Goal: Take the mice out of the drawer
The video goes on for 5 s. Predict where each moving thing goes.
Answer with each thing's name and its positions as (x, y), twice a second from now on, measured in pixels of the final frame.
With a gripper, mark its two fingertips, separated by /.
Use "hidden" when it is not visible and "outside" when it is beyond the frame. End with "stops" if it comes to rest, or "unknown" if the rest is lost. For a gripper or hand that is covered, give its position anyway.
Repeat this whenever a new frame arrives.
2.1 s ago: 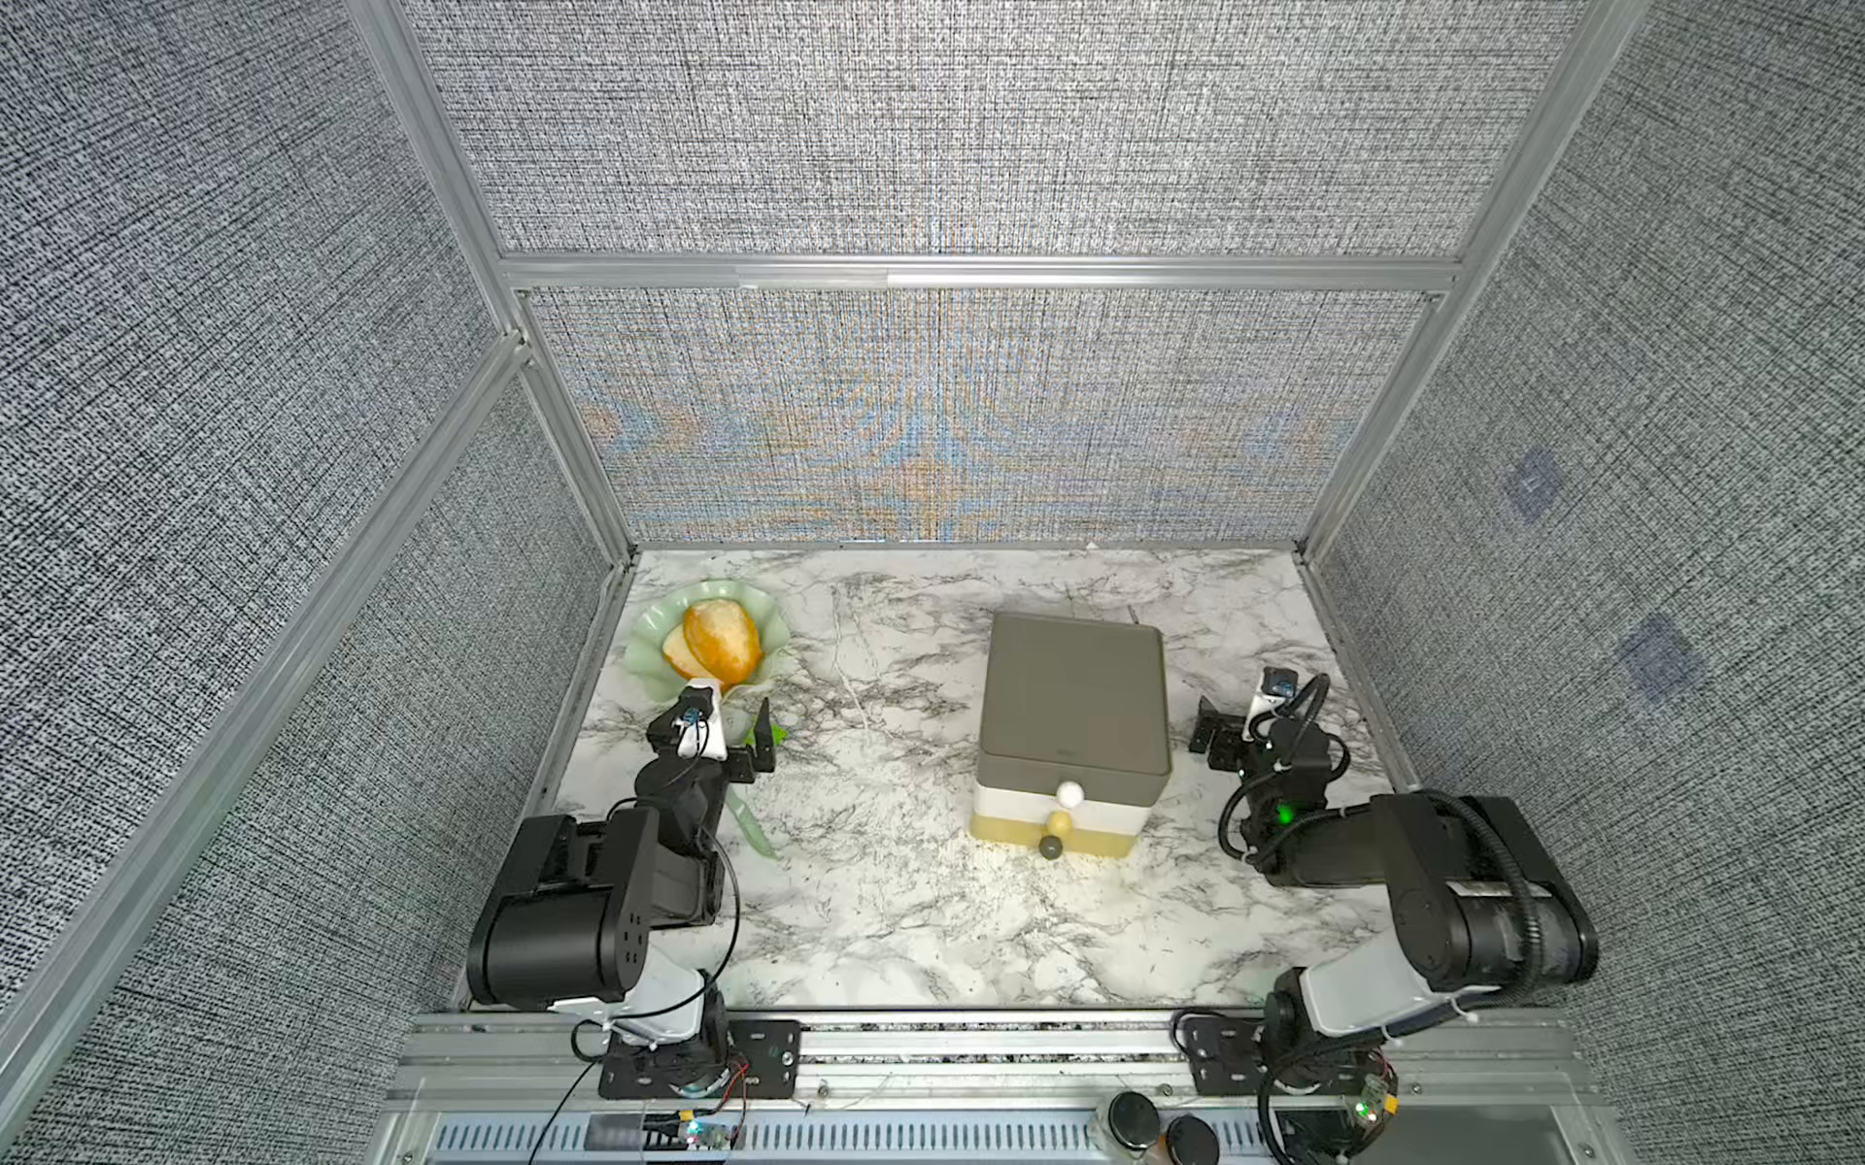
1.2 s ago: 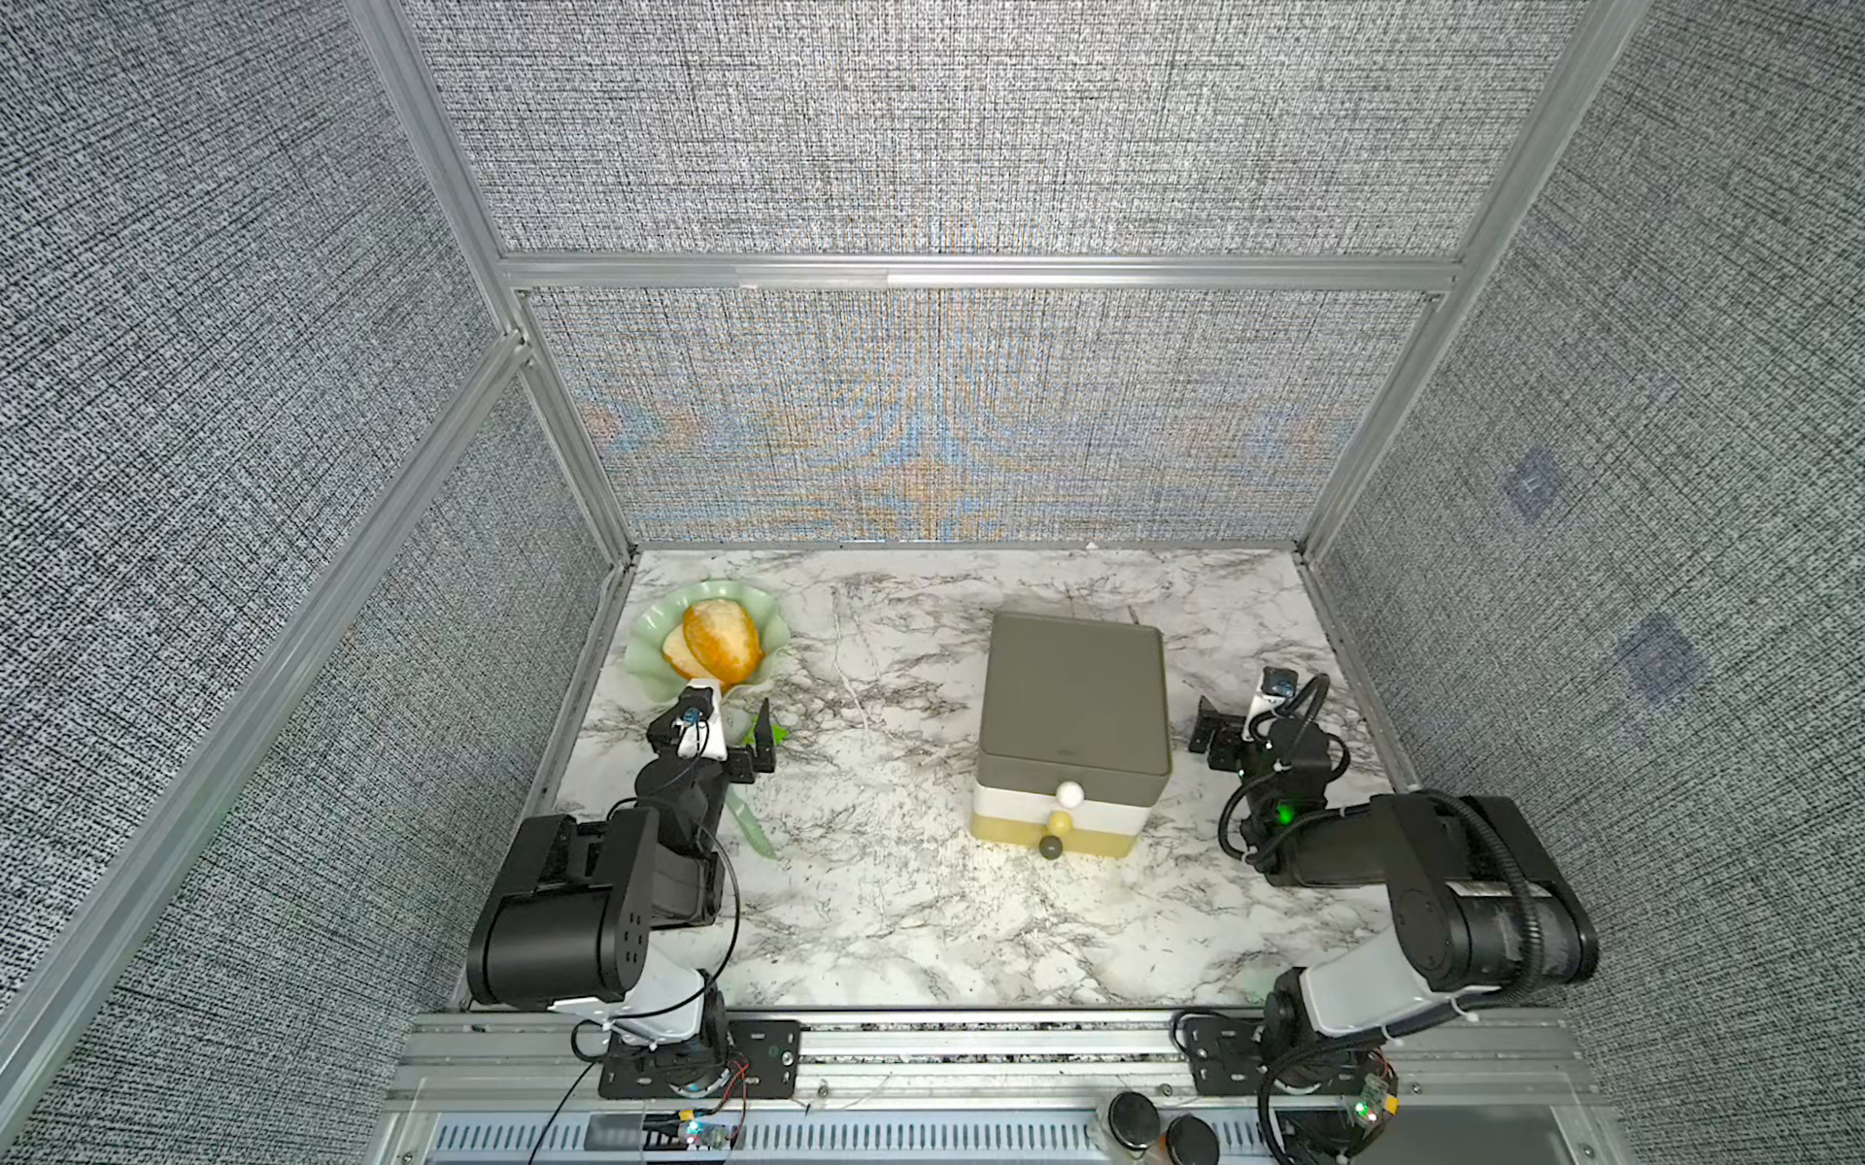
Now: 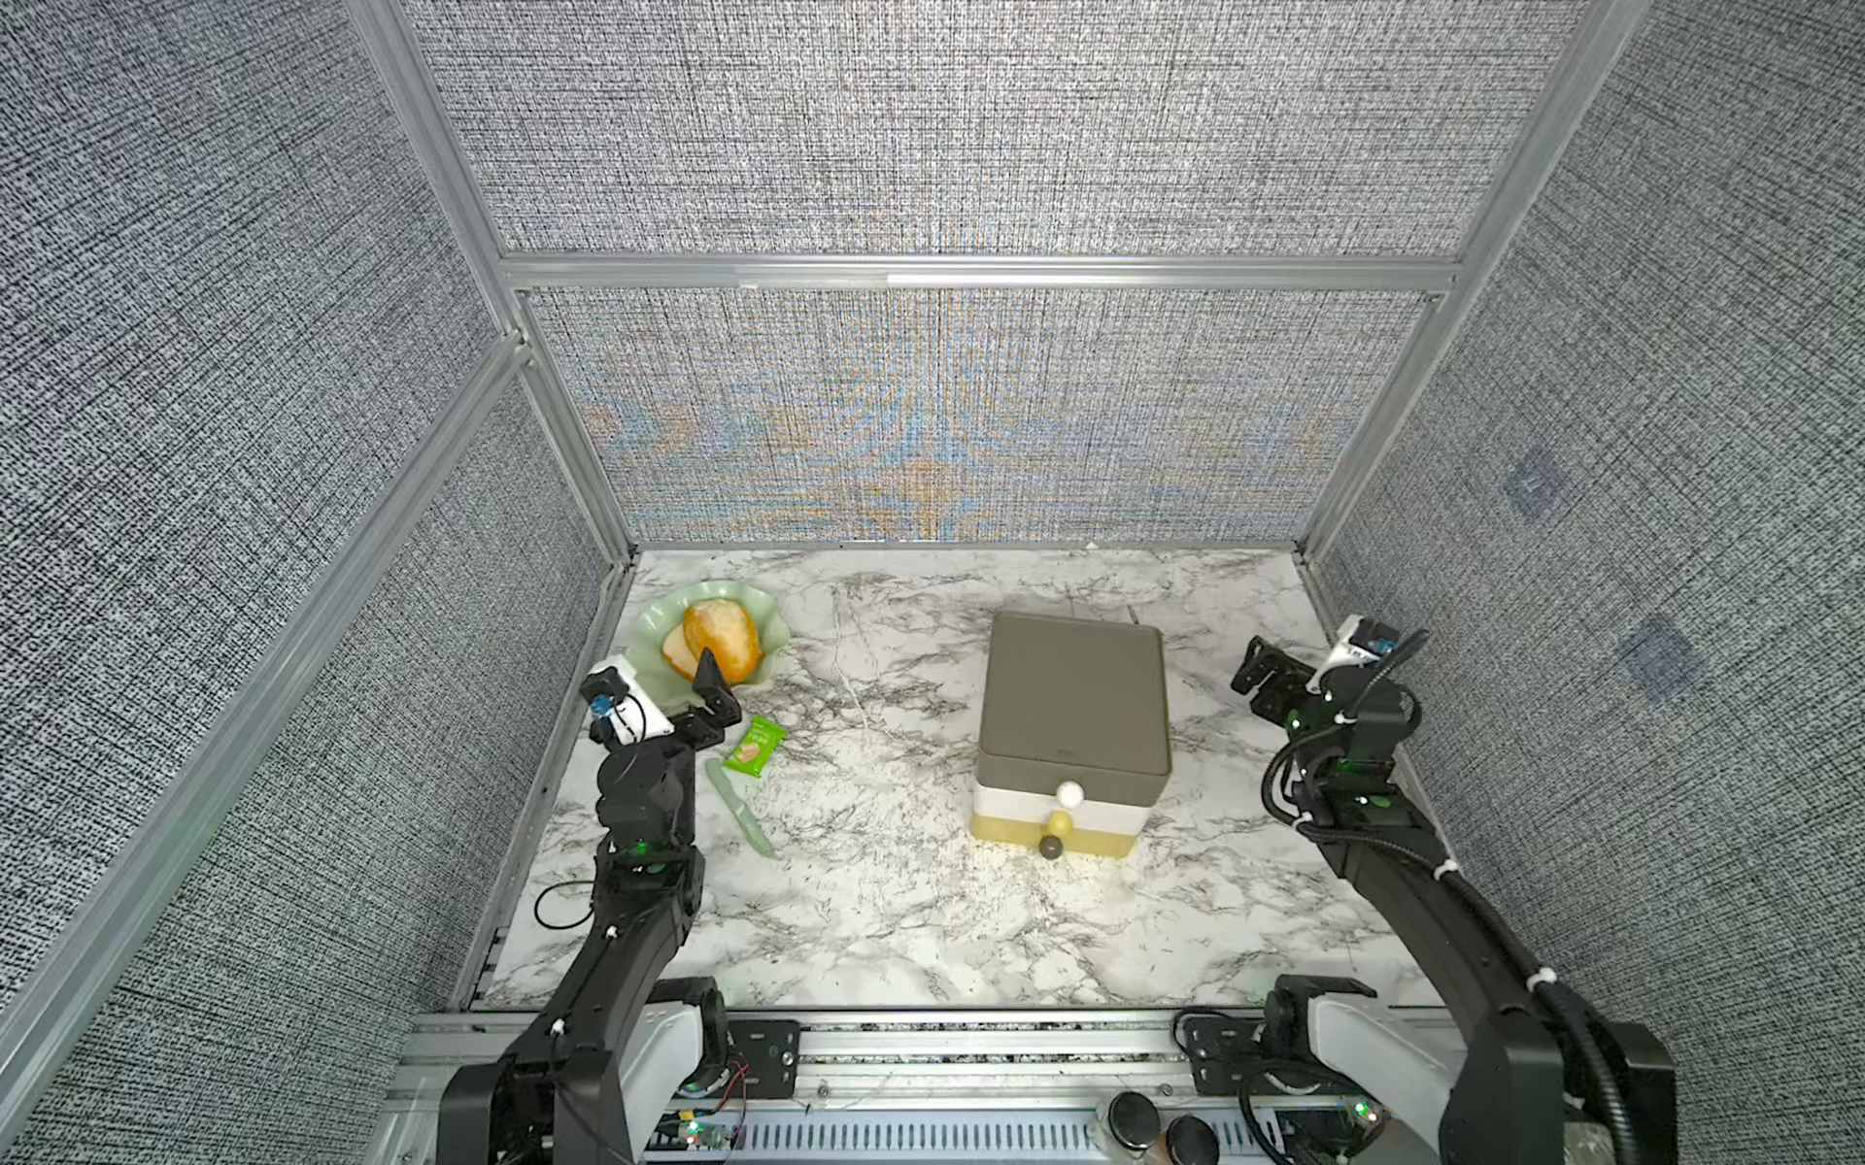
grey, white and yellow drawer cabinet: (1069, 728) (1069, 728) (1069, 728) (1055, 725) (1020, 719) (986, 712) (953, 700) (925, 681) (913, 669) stops
grey drawer with white knob: (1072, 708) (1072, 708) (1072, 708) (1059, 705) (1025, 698) (991, 691) (959, 680) (931, 661) (922, 648) stops
robot's left gripper: (634, 680)/(708, 653) (732, 698)/(784, 676) (894, 703)/(933, 698) (944, 717)/(984, 720) (900, 728)/(954, 724) (833, 683)/(906, 679) (831, 623)/(903, 623) (811, 631)/(886, 631) (828, 639)/(899, 638) (880, 635)/(944, 635) (876, 636)/(942, 635)
robot's right gripper: (1255, 641)/(1322, 674) (1214, 667)/(1268, 706) (1131, 675)/(1178, 712) (1069, 665)/(1119, 698) (977, 605)/(1027, 630) (1068, 632)/(1116, 658) (1028, 699)/(1072, 727) (977, 646)/(1017, 673) (988, 622)/(1023, 645) (1026, 670)/(1046, 696) (993, 660)/(1001, 682)

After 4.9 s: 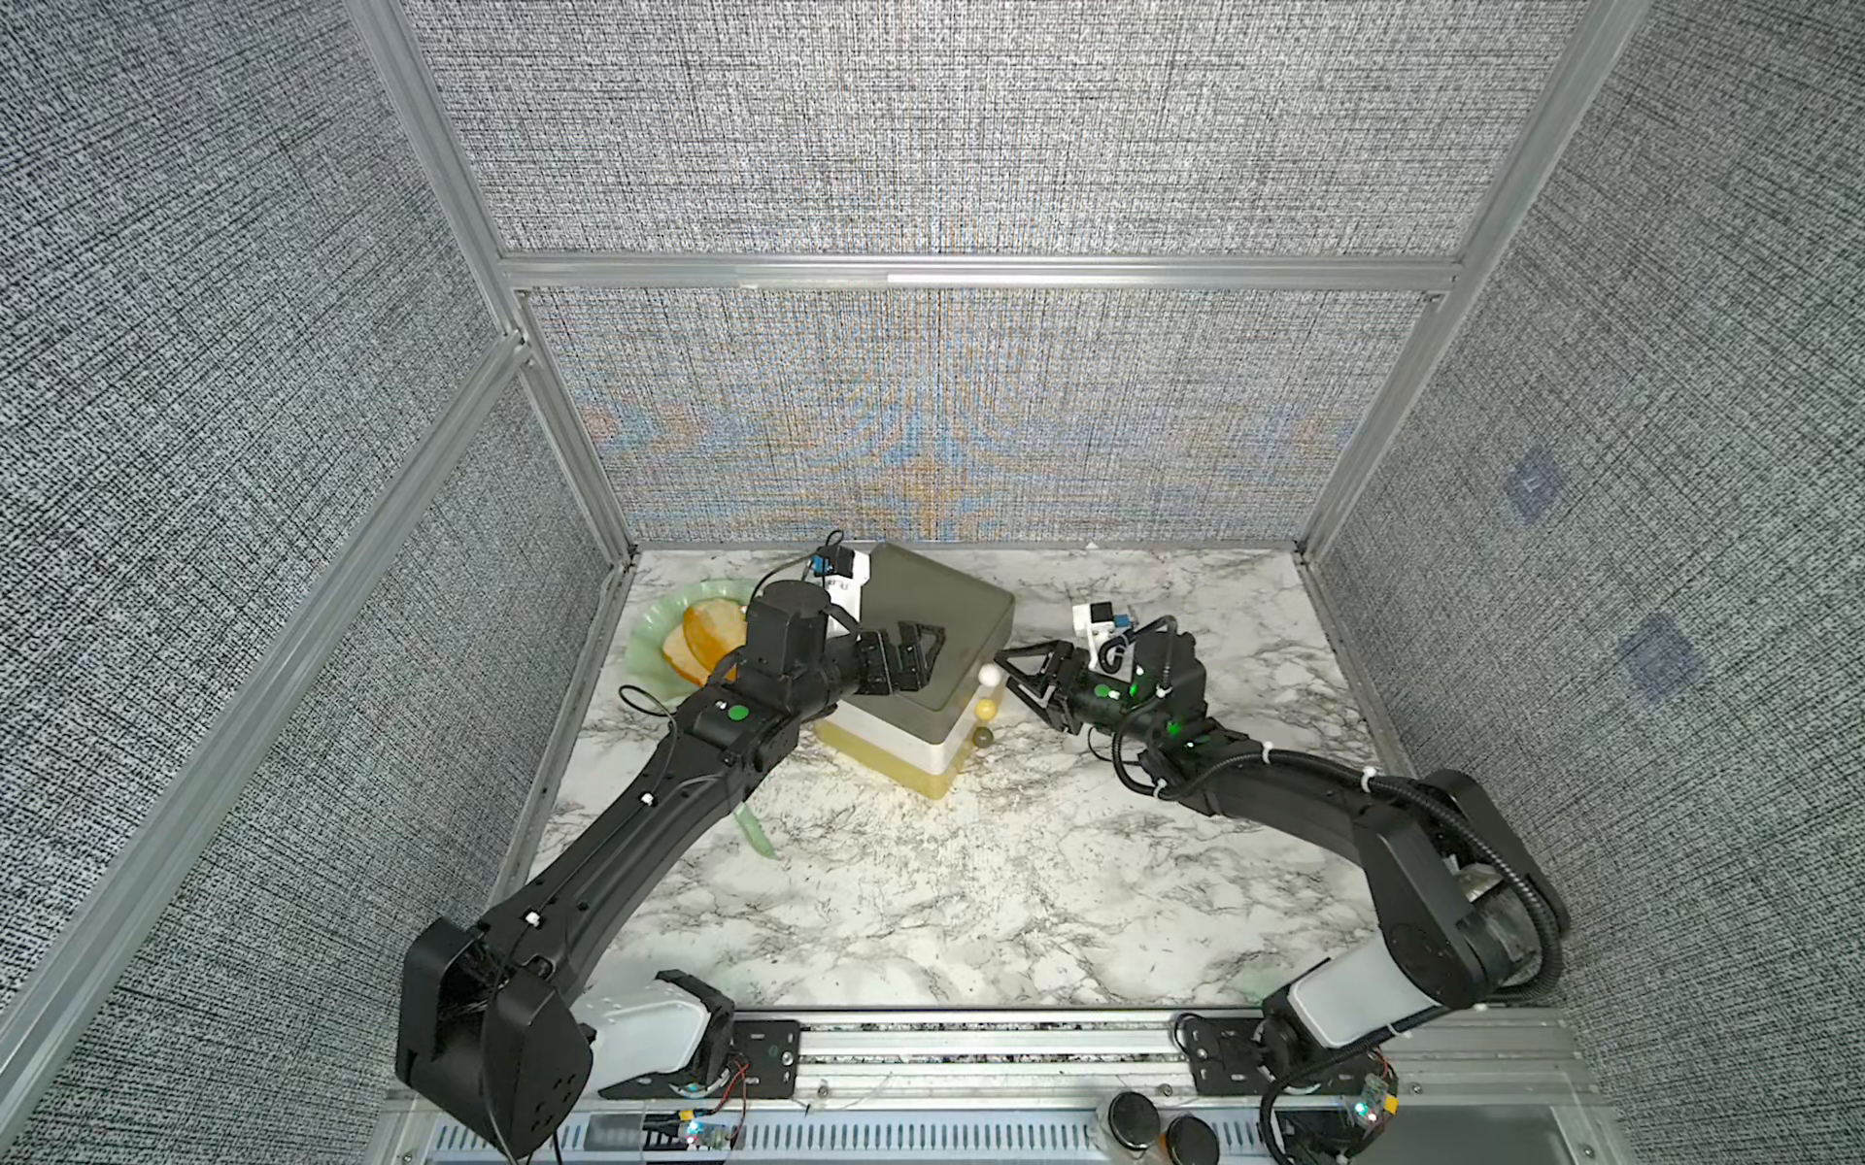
grey drawer with white knob: (921, 647) (924, 648) (931, 652) (963, 666) (1001, 684) (1017, 690) stops
black computer mouse: hidden hidden hidden (970, 699) (998, 711) (1011, 716) stops
pink computer mouse: hidden hidden hidden (982, 641) (1005, 652) stops
robot's left gripper: (876, 635)/(942, 634) (873, 638)/(940, 637) (869, 643)/(937, 641) (858, 641)/(928, 639) (858, 641)/(928, 639) (860, 640)/(930, 638) (858, 620)/(929, 619) (844, 636)/(917, 635) (836, 643)/(909, 640) stops
robot's right gripper: (997, 656)/(1006, 679) (986, 665)/(990, 680) (987, 674)/(990, 683) (1026, 690)/(1028, 698) (1074, 712)/(1075, 720) (1086, 712)/(1093, 734) (1122, 666)/(1155, 693) (1048, 650)/(1102, 646) (1008, 710)/(1055, 672) (1006, 724)/(1050, 678) (997, 733)/(1034, 692)

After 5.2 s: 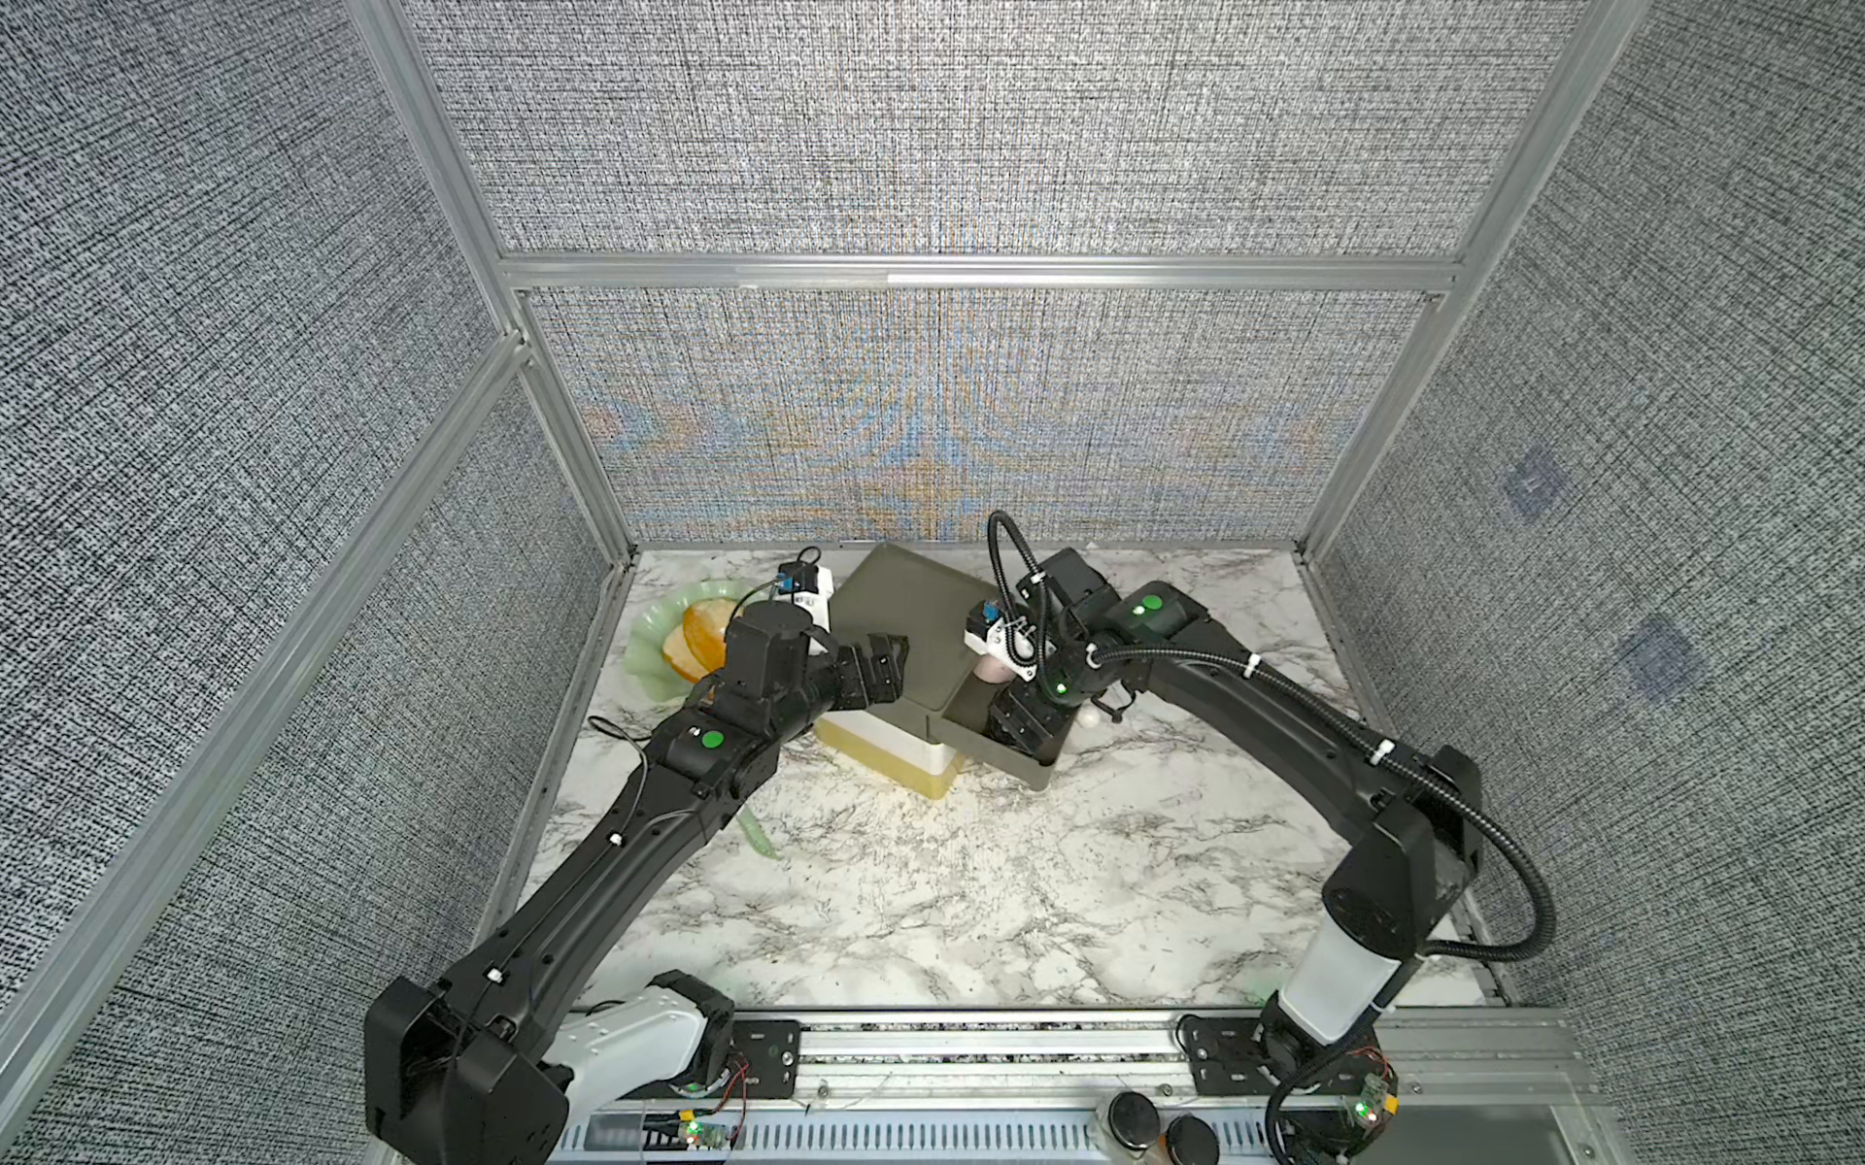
black computer mouse: (1014, 716) (1027, 716) (1032, 716) (1032, 716) (1032, 716) (1032, 716) (1032, 716) (1032, 713) (1032, 711) (1066, 686) (1141, 677)
robot's right gripper: (995, 734)/(1031, 693) (1017, 698)/(1059, 658) (999, 668)/(1056, 649) (1015, 689)/(1067, 699) (997, 683)/(1044, 700) (1014, 699)/(1065, 721) (1003, 696)/(1054, 715) (1000, 698)/(1050, 714) (1013, 695)/(1054, 707) (1023, 664)/(1065, 677) (1115, 652)/(1160, 660)

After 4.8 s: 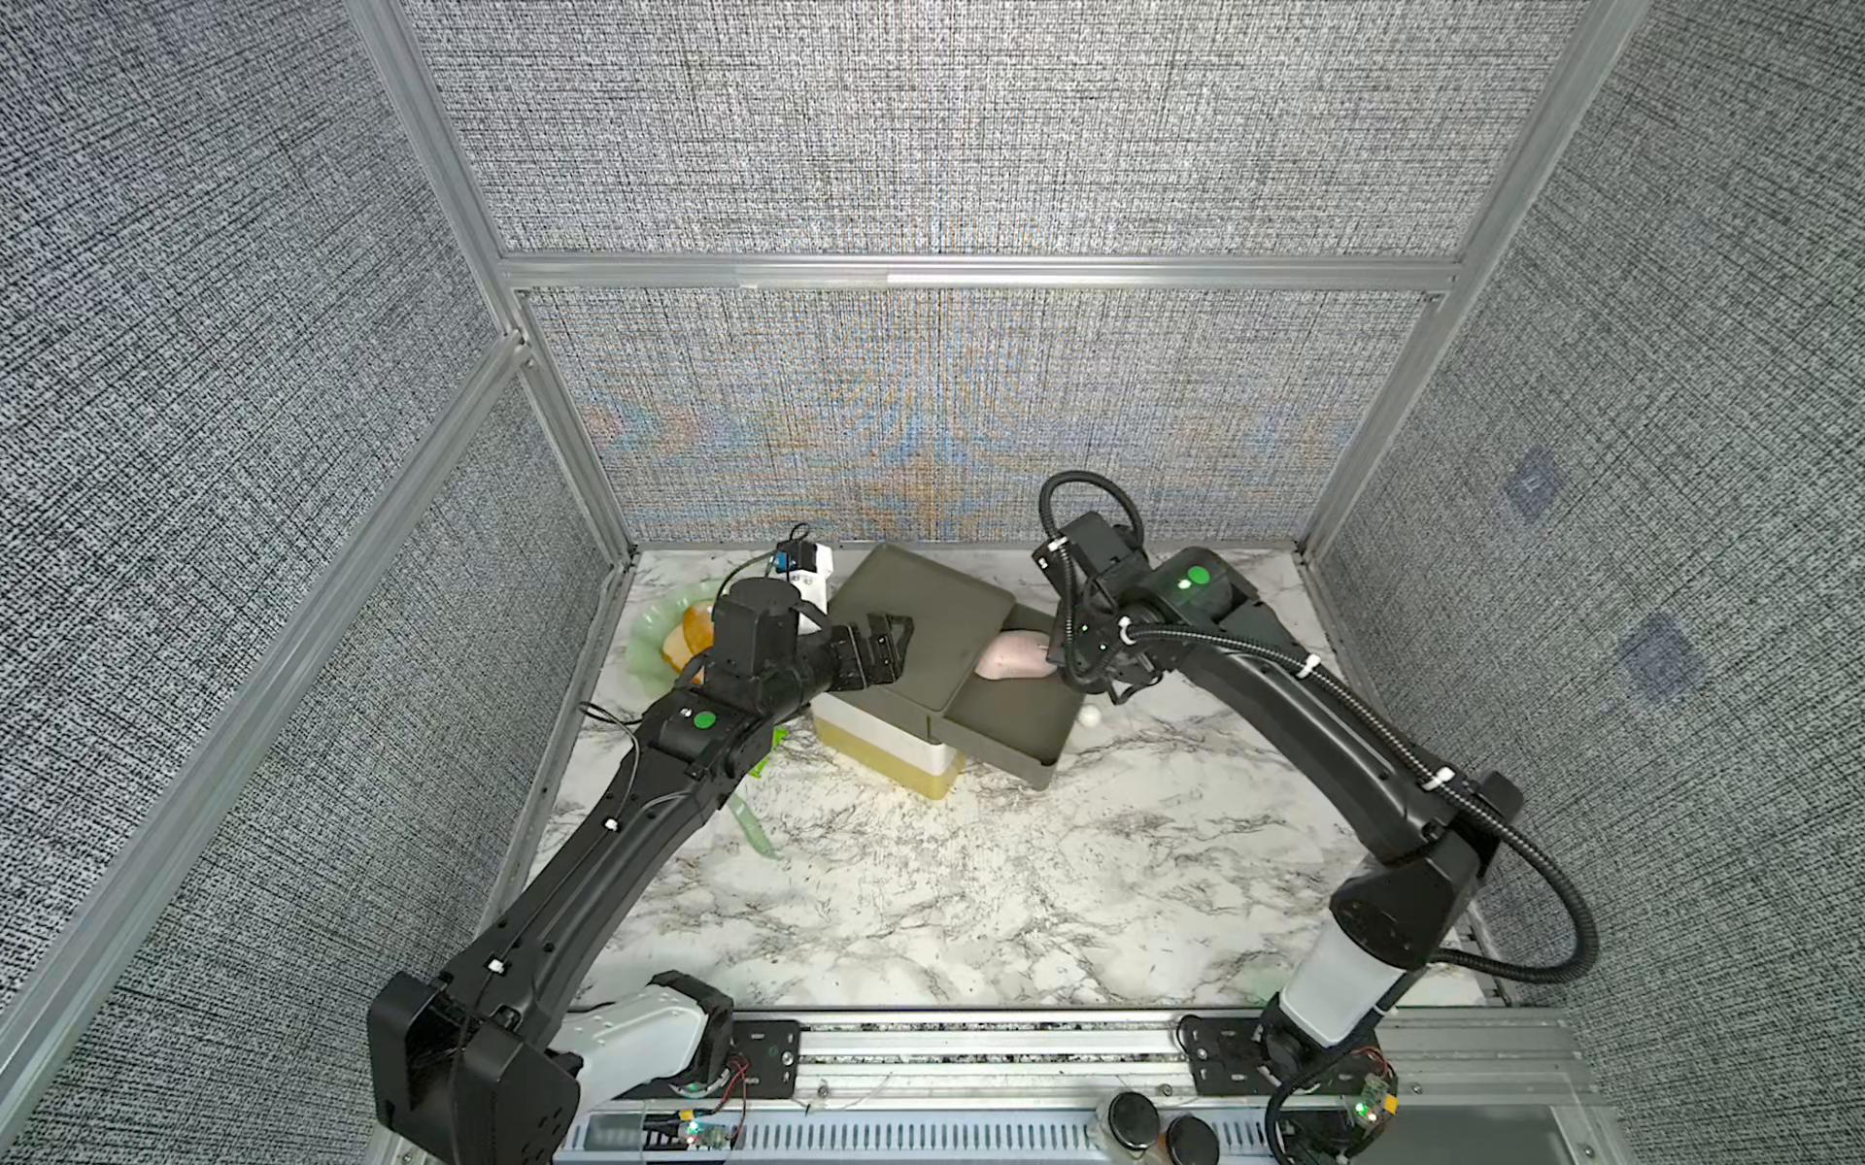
black computer mouse: (1093, 667) (1169, 696) (1170, 720) stops
robot's left gripper: (841, 630)/(911, 624) (886, 635)/(955, 638) (887, 646)/(958, 653) (876, 650)/(948, 656) (878, 643)/(950, 649) (870, 632)/(944, 638) (848, 664)/(922, 662) stops
robot's right gripper: (1067, 641)/(1111, 652) (1160, 684)/(1202, 689) (1146, 719)/(1183, 721) (1140, 728)/(1175, 728) (1139, 720)/(1193, 719) (1167, 660)/(1233, 668) (1085, 638)/(1150, 626) (1027, 653)/(1075, 633) (1024, 646)/(1057, 635) (1026, 635)/(1044, 631) (1028, 636)/(1038, 635)

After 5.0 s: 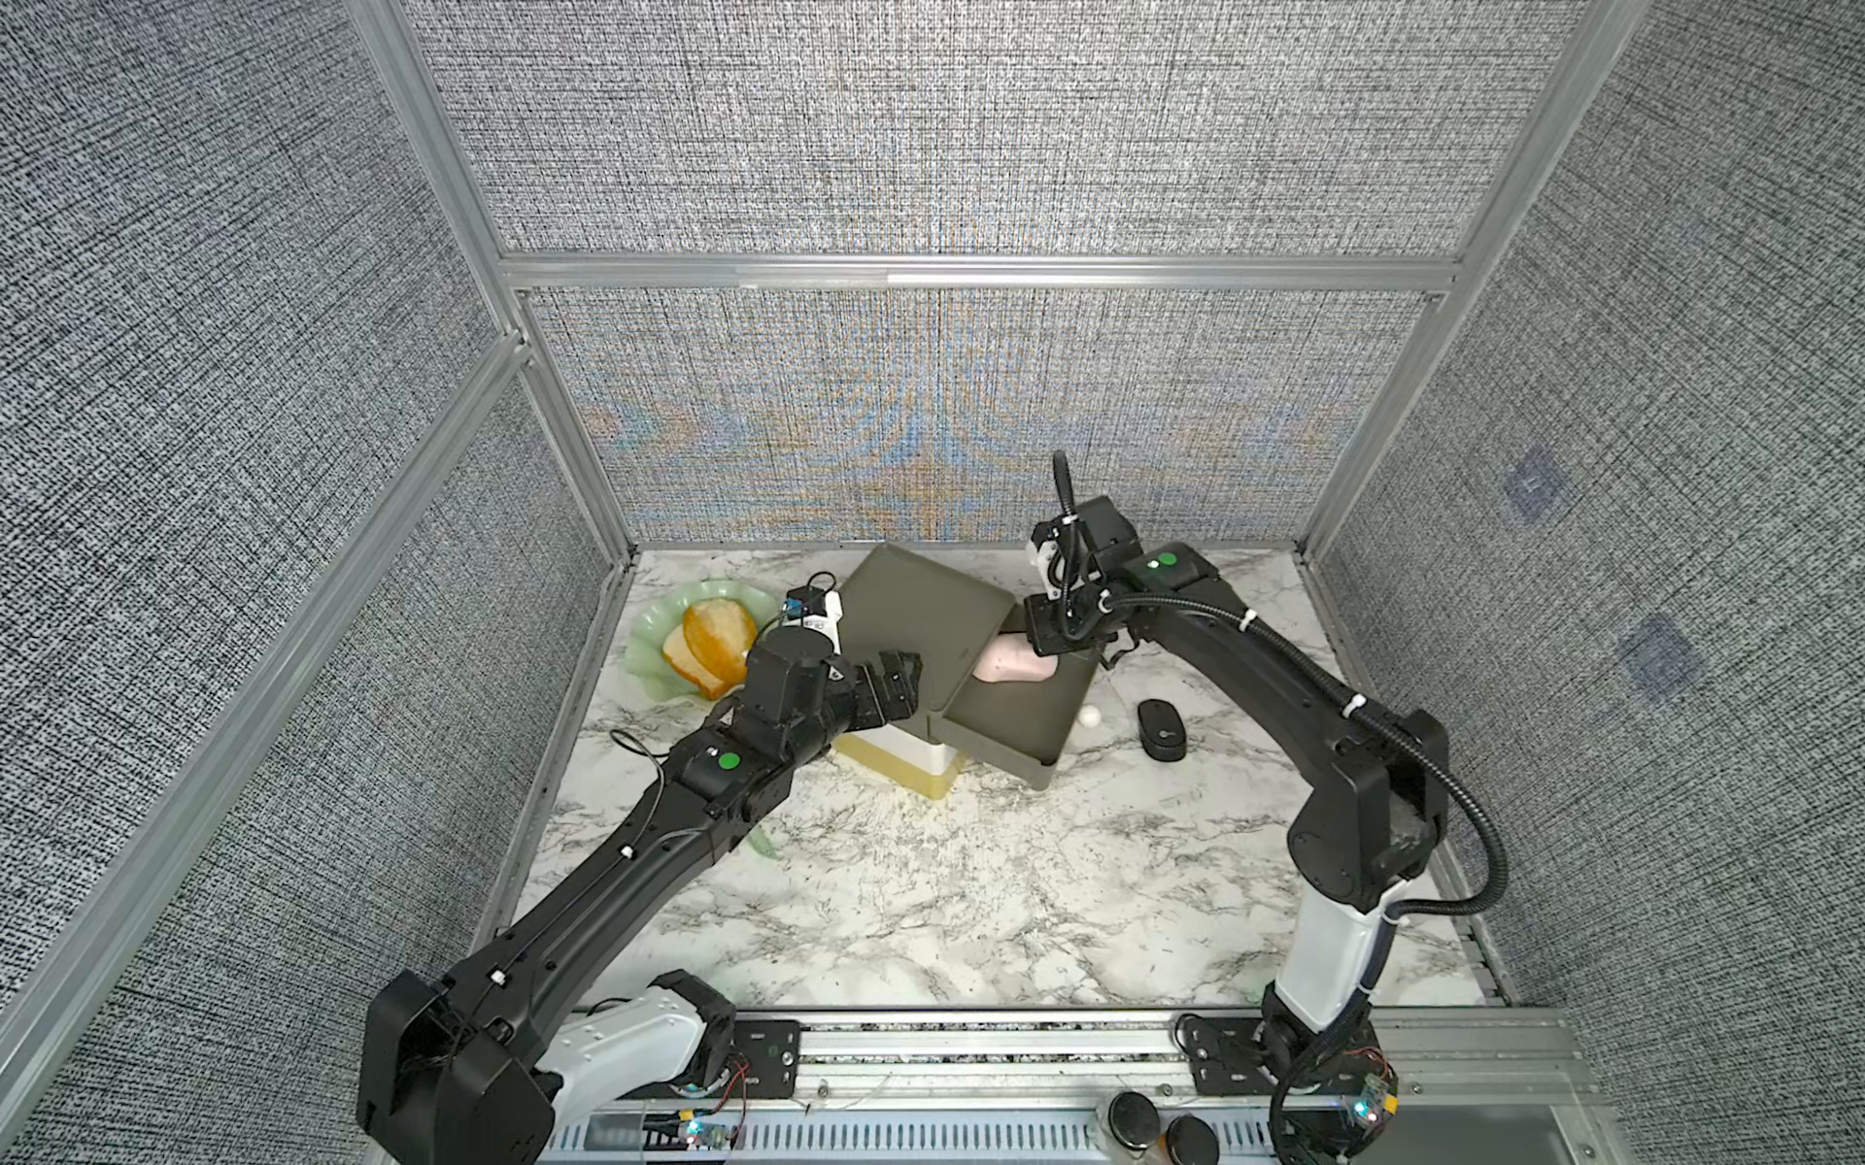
pink computer mouse: (1014, 658) (1011, 664) (1008, 670) (1005, 679) (999, 687) (999, 687) (1001, 683) (1008, 674) (1022, 663) (1058, 660) (1148, 714)
robot's left gripper: (847, 673)/(917, 660) (845, 675)/(915, 661) (847, 671)/(916, 657) (848, 668)/(918, 654) (849, 667)/(918, 653) (847, 665)/(916, 651) (848, 666)/(917, 652) (849, 664)/(918, 650) (848, 660)/(917, 645) (853, 651)/(922, 638) (879, 654)/(948, 648)
robot's right gripper: (1028, 636)/(1038, 635) (1030, 672)/(1037, 671) (1028, 634)/(1036, 634) (1030, 654)/(1037, 654) (1028, 664)/(1048, 660) (986, 699)/(1028, 674) (980, 705)/(1019, 677) (993, 698)/(1024, 677) (1010, 679)/(1046, 668) (1033, 664)/(1072, 659) (1150, 701)/(1194, 705)

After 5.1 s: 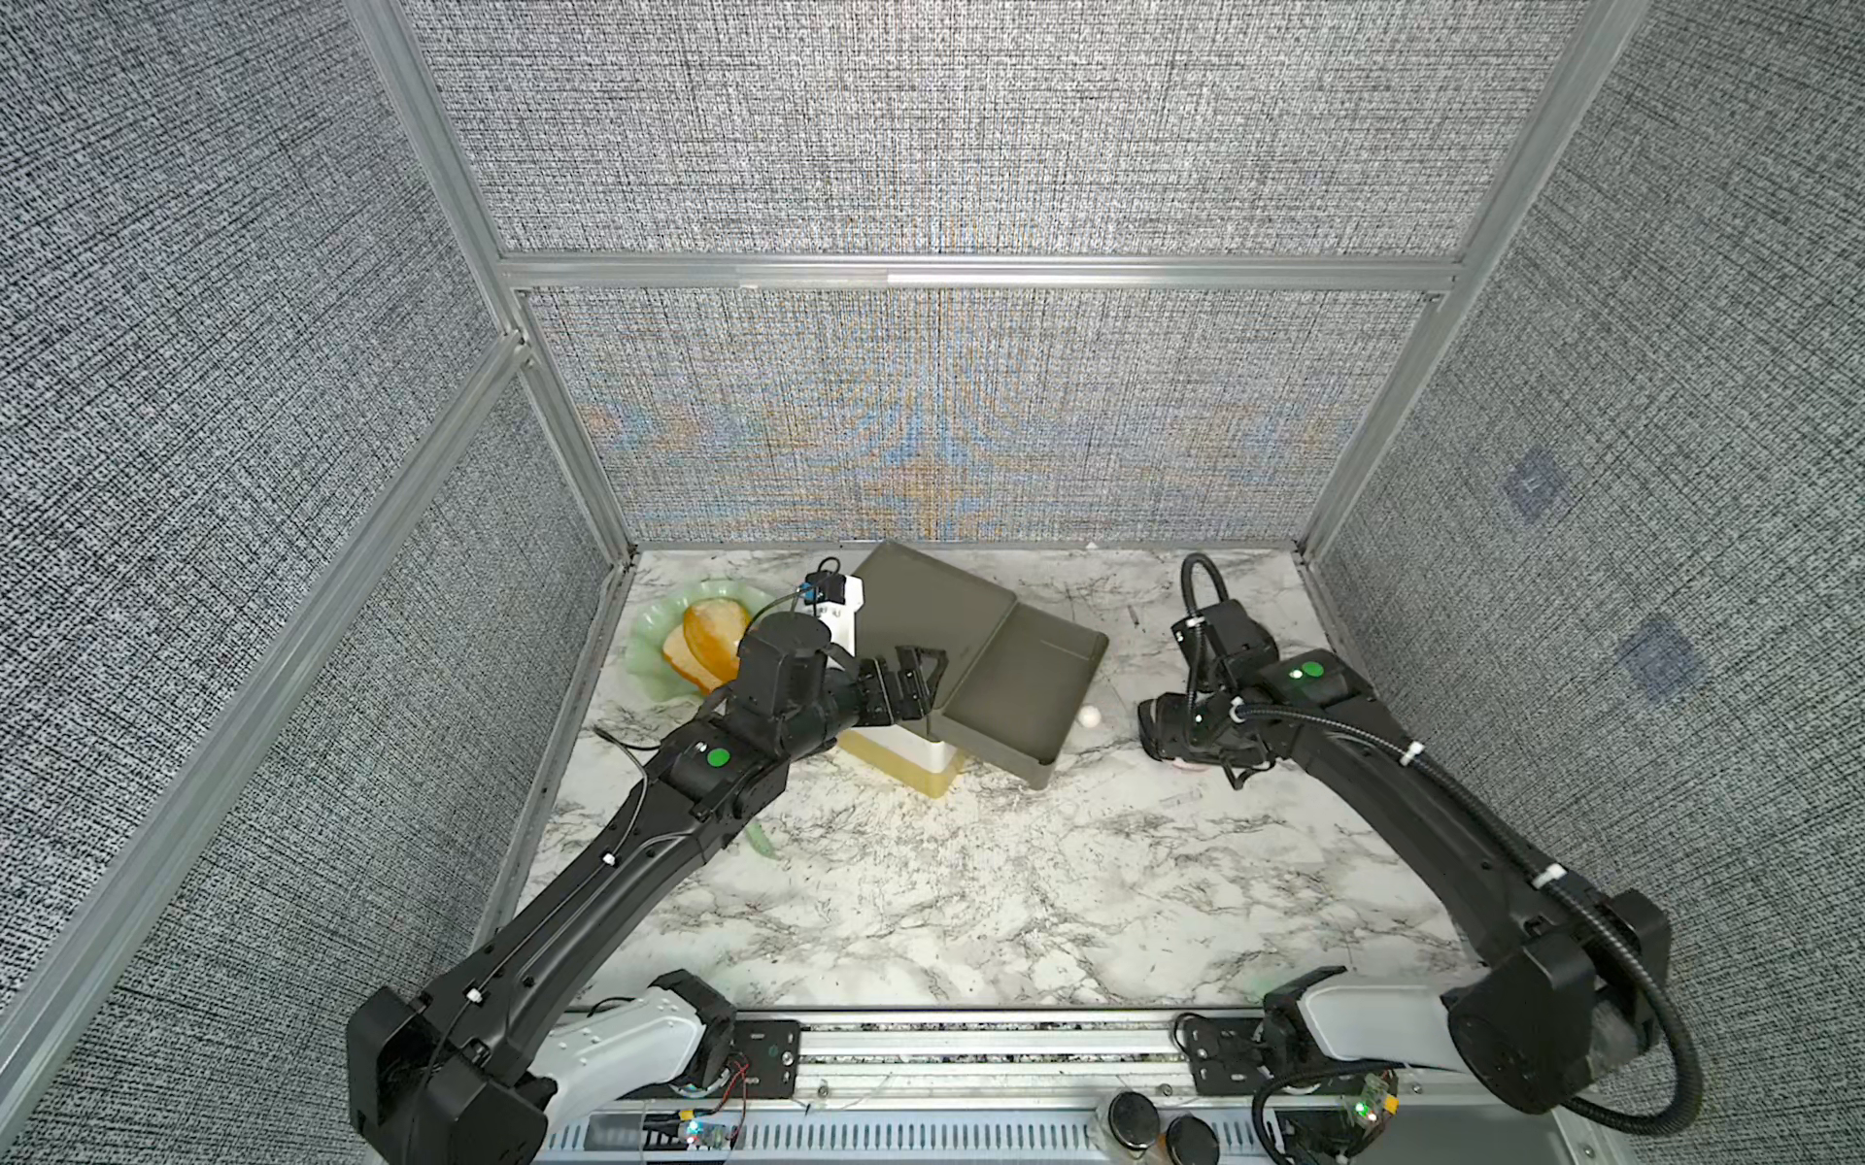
grey drawer with white knob: (1017, 690) (1017, 690) (1017, 690) (1017, 690) (1017, 690) (1017, 690) (1017, 690) (987, 677) (939, 655) (912, 644) (912, 644)
pink computer mouse: (1171, 728) (1183, 810) stops
robot's left gripper: (876, 663)/(944, 657) (866, 665)/(936, 660) (867, 662)/(938, 657) (869, 658)/(939, 653) (869, 648)/(939, 643) (856, 623)/(932, 623) (816, 614)/(891, 610) (812, 641)/(884, 634) (823, 642)/(893, 633) (816, 637)/(886, 627) (821, 672)/(888, 659)
robot's right gripper: (1158, 738)/(1202, 743) (1159, 819)/(1199, 826) (1153, 819)/(1192, 827) (1157, 818)/(1204, 828) (1161, 813)/(1209, 819) (1157, 739)/(1212, 750) (1104, 705)/(1153, 720) (1062, 682)/(1111, 695) (1005, 659)/(1053, 672) (992, 662)/(1040, 675) (986, 712)/(1013, 735)

